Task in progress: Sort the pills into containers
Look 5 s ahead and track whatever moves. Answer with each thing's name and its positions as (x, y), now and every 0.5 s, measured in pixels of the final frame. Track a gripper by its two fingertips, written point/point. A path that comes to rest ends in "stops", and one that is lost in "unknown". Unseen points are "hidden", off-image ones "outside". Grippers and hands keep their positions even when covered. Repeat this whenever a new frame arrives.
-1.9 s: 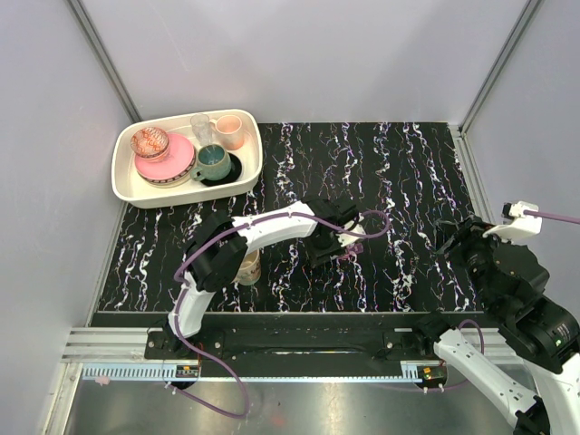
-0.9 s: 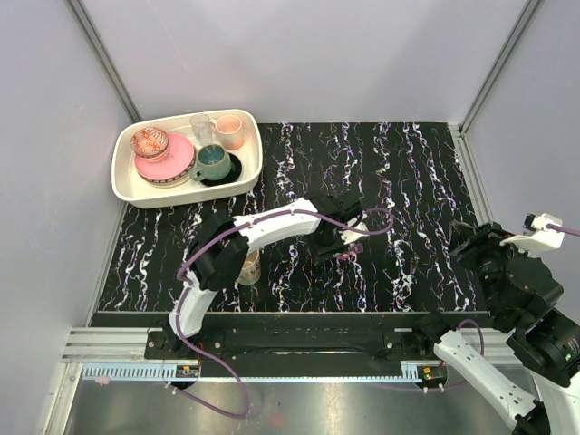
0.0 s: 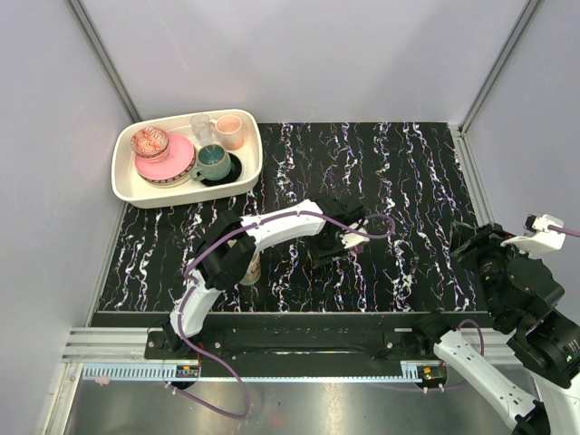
green pill bottle: hidden hidden hidden hidden hidden hidden hidden hidden (321, 228) (271, 211) (292, 228)
green bottle cap: hidden hidden hidden hidden hidden hidden hidden hidden hidden (397, 211) (368, 204)
robot's left gripper: (310, 253)/(315, 267) (310, 250)/(315, 265) (309, 251)/(313, 265) (309, 250)/(313, 265) (307, 254)/(312, 269) (308, 254)/(313, 268) (306, 257)/(312, 271) (306, 254)/(315, 268) (316, 235)/(327, 248) (288, 212)/(299, 227) (304, 235)/(312, 251)
robot's right gripper: (456, 222)/(475, 230) (458, 223)/(477, 231) (458, 224)/(477, 231) (458, 224)/(477, 231) (458, 224)/(477, 231) (458, 224)/(477, 231) (457, 224)/(476, 232) (457, 224)/(476, 232) (443, 218)/(462, 224) (392, 203)/(407, 200) (358, 196)/(368, 190)

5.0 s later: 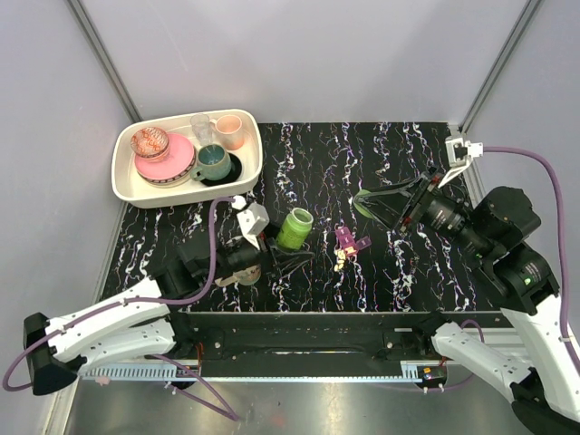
green pill bottle: (294, 229) (313, 236) (323, 233) (325, 232) (330, 233) (332, 232) (337, 238) (338, 246) (339, 243) (335, 231) (329, 215)
green bottle cap: (365, 203) (347, 206) (343, 213) (342, 213) (341, 217) (341, 218) (346, 223) (346, 232) (346, 228) (341, 215) (334, 203)
robot's left gripper: (306, 236)/(314, 252) (325, 244)/(331, 262) (334, 242)/(339, 260) (336, 241)/(342, 258) (341, 241)/(346, 258) (342, 242)/(348, 258) (354, 250)/(356, 267) (356, 262)/(353, 280) (357, 260)/(355, 277) (348, 242)/(354, 258) (328, 221)/(340, 235)
robot's right gripper: (357, 195)/(367, 190) (340, 200)/(347, 194) (334, 207)/(341, 201) (333, 208)/(340, 202) (333, 212)/(339, 206) (334, 216)/(340, 207) (337, 224)/(341, 211) (340, 238)/(339, 221) (339, 235)/(339, 218) (333, 218)/(339, 207) (328, 198)/(339, 194)

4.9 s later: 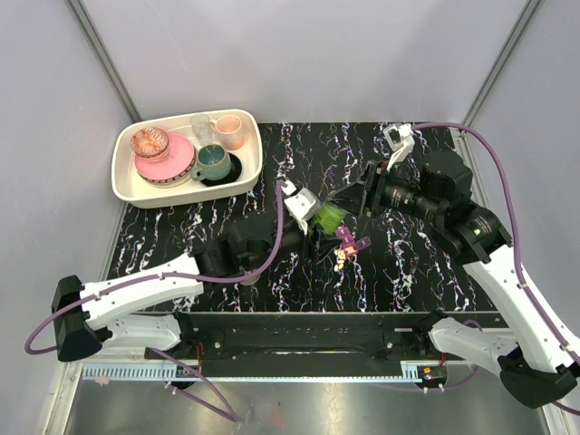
green pill bottle: (329, 216) (326, 210) (325, 209) (314, 198) (306, 209) (312, 231) (318, 239) (326, 238) (328, 236) (329, 235) (329, 228)
green bottle cap: (334, 204) (333, 198) (332, 197) (320, 185) (310, 195) (317, 217) (322, 224) (331, 223) (334, 222) (334, 221) (334, 213)
robot's left gripper: (329, 222)/(341, 236) (322, 216)/(336, 229) (323, 214)/(337, 227) (316, 207)/(331, 219) (317, 220)/(327, 234) (333, 243)/(335, 262) (341, 253)/(339, 273) (347, 253)/(345, 272) (349, 251)/(348, 270) stops
robot's right gripper: (328, 199)/(339, 194) (325, 191)/(337, 190) (323, 189)/(335, 188) (321, 193)/(333, 190) (330, 199)/(343, 187) (335, 220)/(340, 196) (335, 238)/(332, 209) (335, 242)/(331, 211) (333, 238)/(330, 210) (333, 234)/(331, 207) (331, 227)/(330, 210)

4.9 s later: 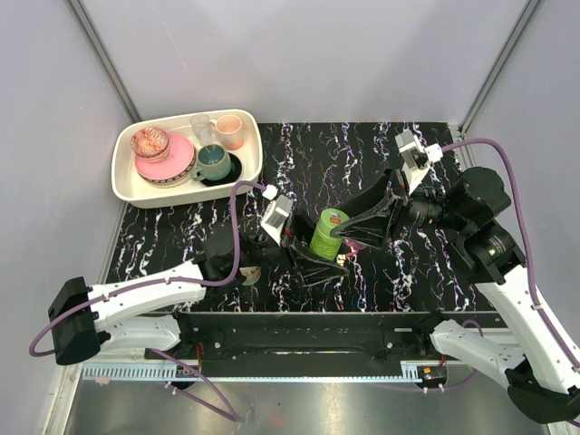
green pill bottle: (329, 234) (328, 211) (327, 188) (321, 194) (316, 213) (322, 227) (328, 229) (332, 226) (333, 214) (326, 185) (312, 170)
green bottle cap: (334, 219) (334, 196) (334, 174) (327, 180) (323, 199) (329, 213) (336, 215) (340, 212) (340, 200) (332, 171) (316, 156)
robot's left gripper: (351, 251)/(349, 269) (341, 238)/(345, 255) (328, 200)/(341, 214) (326, 188)/(342, 200) (334, 227)/(339, 245) (343, 243)/(341, 264) (350, 244)/(347, 264) (353, 242)/(350, 262) (354, 238)/(353, 257) (329, 192)/(343, 206) (317, 179)/(333, 190)
robot's right gripper: (332, 228)/(331, 211) (328, 217)/(331, 203) (329, 178)/(339, 171) (335, 160)/(353, 153) (352, 192)/(364, 169) (347, 221)/(348, 189) (344, 226)/(343, 195) (340, 223)/(341, 198) (339, 214)/(340, 201) (327, 171)/(335, 164) (323, 152)/(343, 146)

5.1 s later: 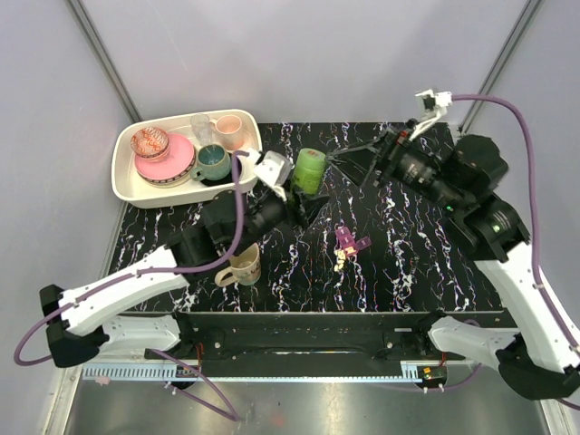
green pill bottle: (308, 171) (313, 213) (327, 220) (331, 217) (325, 188) (317, 162) (307, 184) (307, 197) (308, 208) (310, 216) (312, 216)
green bottle cap: (312, 158) (319, 198) (335, 206) (339, 203) (332, 173) (320, 149) (313, 171) (313, 183) (315, 194) (317, 202) (320, 202)
robot's left gripper: (313, 184)/(329, 195) (332, 225)/(335, 245) (345, 235)/(346, 255) (347, 231)/(349, 250) (335, 203)/(345, 220) (305, 168)/(324, 177) (309, 189)/(325, 202) (319, 220)/(328, 237) (324, 226)/(331, 243) stops
robot's right gripper: (329, 155)/(349, 146) (343, 200)/(352, 174) (337, 215)/(342, 186) (337, 211)/(340, 193) (330, 182)/(337, 172) (316, 145)/(329, 145) (317, 159)/(340, 153) (319, 201)/(329, 180) (321, 206)/(325, 186) (321, 210)/(324, 193) (321, 212)/(324, 193)

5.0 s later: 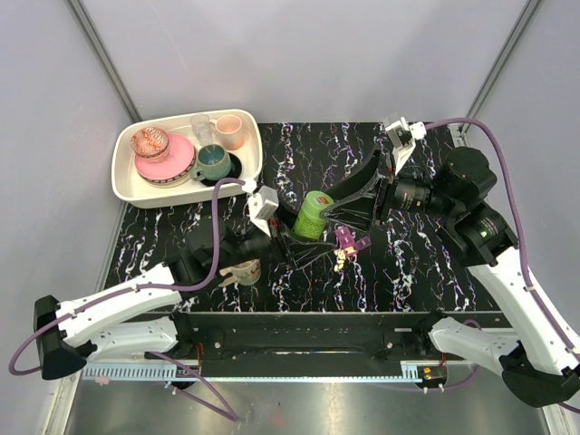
green pill bottle: (313, 216) (315, 214) (316, 208) (312, 169) (313, 169) (317, 172) (320, 188) (325, 208) hidden hidden hidden
green bottle cap: (320, 202) (323, 200) (322, 194) (316, 155) (318, 155) (322, 158) (328, 169) hidden hidden hidden hidden
robot's left gripper: (328, 225)/(335, 243) (330, 225)/(337, 242) (330, 222)/(337, 239) (311, 175)/(328, 187) (310, 175)/(327, 187) (313, 177)/(330, 190) (286, 205)/(314, 226) (268, 225)/(294, 240) (266, 230)/(291, 244) (263, 233)/(287, 247) (259, 233)/(283, 247)
robot's right gripper: (321, 212)/(324, 193) (321, 213)/(324, 193) (321, 206)/(324, 193) (312, 156)/(326, 151) (310, 163)/(330, 156) (309, 176)/(321, 170) (317, 181)/(332, 179) (323, 198)/(338, 198) (307, 196)/(322, 194) (297, 202)/(323, 196) (318, 191)/(348, 190)

